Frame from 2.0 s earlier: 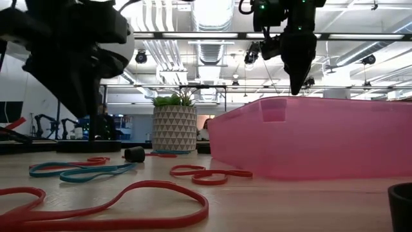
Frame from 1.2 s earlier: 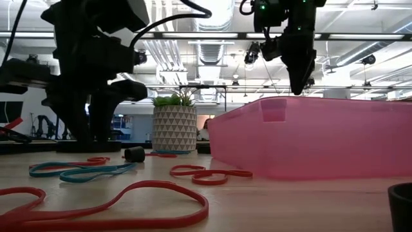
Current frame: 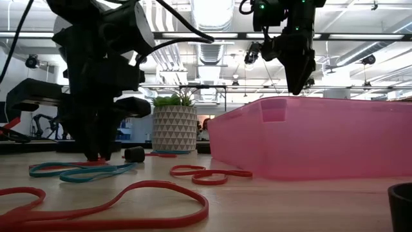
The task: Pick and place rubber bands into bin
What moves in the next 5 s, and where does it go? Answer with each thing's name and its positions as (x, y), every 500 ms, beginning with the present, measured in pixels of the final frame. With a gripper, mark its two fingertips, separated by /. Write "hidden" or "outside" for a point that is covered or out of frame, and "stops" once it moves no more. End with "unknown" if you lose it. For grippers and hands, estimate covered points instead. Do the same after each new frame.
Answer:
red rubber band: (73, 164) (49, 164) (123, 53) (211, 73) hidden hidden hidden hidden hidden hidden hidden
robot's left gripper: (94, 172)/(85, 173) (56, 148)/(56, 148) (135, 37)/(135, 37) (233, 21)/(233, 21) (246, 78)/(247, 73) (154, 66)/(149, 58) (99, 104)/(89, 98) (114, 85)/(109, 78) (110, 92)/(105, 85) (108, 94)/(103, 88) (107, 95)/(101, 89)
robot's right gripper: (292, 93)/(296, 96) (292, 93)/(295, 96) (292, 93)/(294, 96) (290, 55)/(296, 60) (315, 66)/(321, 71) (308, 78)/(313, 83) (308, 90)/(313, 94) (308, 141)/(315, 140) (307, 152)/(313, 151) (309, 157)/(311, 157) (290, 141)/(290, 141)

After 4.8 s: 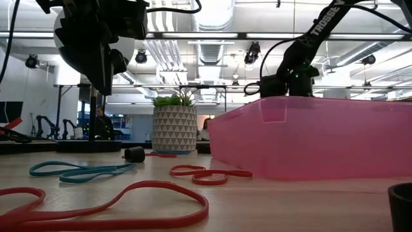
thin tan rubber band: hidden hidden hidden hidden hidden hidden (266, 81) (272, 66) hidden hidden hidden
robot's left gripper: (107, 95)/(102, 89) (107, 95)/(101, 89) (107, 95)/(101, 89) (106, 95)/(101, 88) (106, 95)/(101, 88) (106, 95)/(101, 88) (107, 95)/(101, 88) (115, 93)/(110, 86) (117, 91)/(113, 84) (117, 91)/(113, 84) (115, 94)/(111, 87)
robot's right gripper: (305, 157)/(305, 157) (266, 87)/(266, 87) (297, 113)/(299, 115) (299, 147)/(305, 147) (297, 154)/(301, 153) (298, 156)/(299, 156) (270, 111)/(270, 111) (280, 36)/(280, 36) (289, 72)/(290, 74) (283, 80)/(284, 81) (282, 103)/(278, 102)

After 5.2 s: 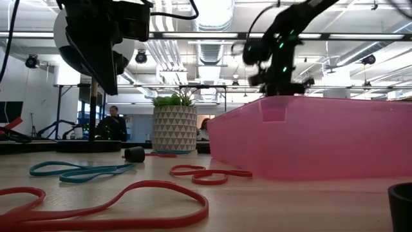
robot's left gripper: (114, 95)/(112, 87) (107, 108)/(106, 101) (109, 117)/(109, 109) (109, 117)/(109, 109) (112, 115)/(113, 107) (112, 115)/(114, 106) (116, 115)/(117, 107) (121, 114)/(122, 107) (121, 114)/(122, 106) (121, 114)/(122, 106) (122, 111)/(124, 102)
robot's right gripper: (277, 122)/(273, 120) (259, 122)/(262, 125) (266, 140)/(269, 140) (255, 144)/(262, 145) (254, 149)/(260, 149) (260, 155)/(261, 155) (239, 135)/(239, 135) (246, 114)/(246, 114) (261, 133)/(264, 134) (255, 141)/(258, 141) (258, 151)/(262, 151)

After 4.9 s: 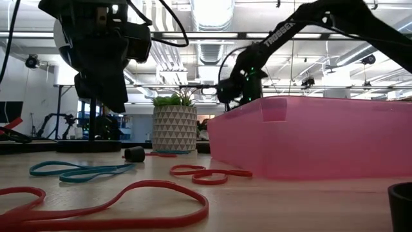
thin grey rubber band: hidden hidden hidden hidden (236, 105) (239, 45) (253, 45) hidden hidden hidden hidden
robot's left gripper: (122, 112)/(124, 102) (122, 112)/(124, 103) (122, 114)/(124, 105) (123, 113)/(126, 103) (128, 111)/(131, 101) (132, 108)/(135, 98) (139, 102)/(142, 90) (139, 96)/(143, 83) (140, 94)/(144, 81) (141, 94)/(145, 80) (147, 88)/(151, 73)
robot's right gripper: (256, 148)/(260, 149) (258, 152)/(260, 152) (258, 156)/(260, 156) (259, 154)/(259, 154) (227, 95)/(227, 95) (257, 10)/(257, 10) (268, 31)/(268, 31) (280, 49)/(277, 54) (362, 31)/(349, 39) outside outside

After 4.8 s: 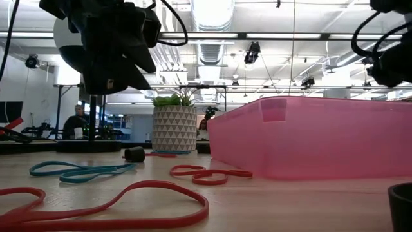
teal rubber band: (81, 171) (81, 171) (81, 171) (81, 171) (81, 171) (81, 171) (81, 171) (81, 171) (81, 171) (82, 172) (102, 147)
robot's left gripper: (148, 87)/(152, 72) (143, 94)/(147, 80) (142, 95)/(146, 81) (142, 97)/(146, 83) (143, 95)/(148, 81) (144, 95)/(148, 81) (145, 94)/(150, 79) (117, 75)/(112, 55) (89, 121)/(74, 117) (77, 170)/(66, 172) (85, 171)/(85, 172)
robot's right gripper: outside outside outside outside (342, 93)/(342, 93) (291, 96)/(292, 97) (326, 74)/(320, 88) outside outside outside outside

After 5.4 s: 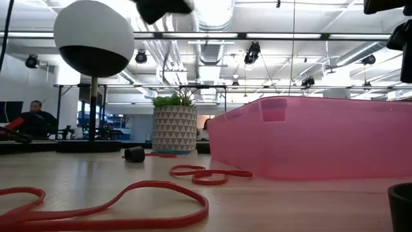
teal rubber band: (167, 53) (261, 64) hidden hidden hidden hidden hidden hidden hidden hidden hidden
robot's left gripper: (190, 15)/(190, 15) (267, 29)/(267, 29) (259, 66)/(263, 55) (195, 50)/(197, 36) (158, 59)/(157, 38) (157, 58)/(157, 37) (160, 57)/(161, 38) (165, 53)/(166, 33) (162, 56)/(162, 36) (158, 52)/(155, 27) (112, 103)/(84, 97)
robot's right gripper: outside/(409, 83) outside outside outside outside outside outside outside (323, 82)/(319, 85) outside outside

